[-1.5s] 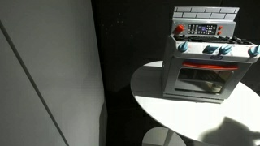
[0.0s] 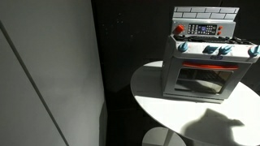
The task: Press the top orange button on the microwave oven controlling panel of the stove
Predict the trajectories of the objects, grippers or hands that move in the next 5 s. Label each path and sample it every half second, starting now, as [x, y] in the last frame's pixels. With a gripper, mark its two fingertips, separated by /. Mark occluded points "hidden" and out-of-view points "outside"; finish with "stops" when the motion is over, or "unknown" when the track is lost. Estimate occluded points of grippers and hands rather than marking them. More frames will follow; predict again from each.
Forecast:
black robot gripper: outside outside outside [242, 27]/[258, 28] [240, 26]/[258, 28] [236, 26]/[255, 28] [231, 27]/[252, 29] [229, 26]/[250, 29] [227, 27]/[247, 30] [225, 28]/[245, 31] [224, 28]/[244, 31]

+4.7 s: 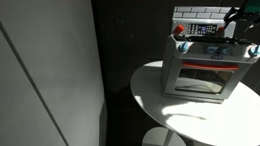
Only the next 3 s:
black robot gripper: [224, 28]/[245, 31] [223, 28]/[244, 31] [223, 28]/[243, 31] [222, 28]/[242, 31] [226, 28]/[247, 30] [240, 27]/[255, 30] [251, 27]/[258, 29]

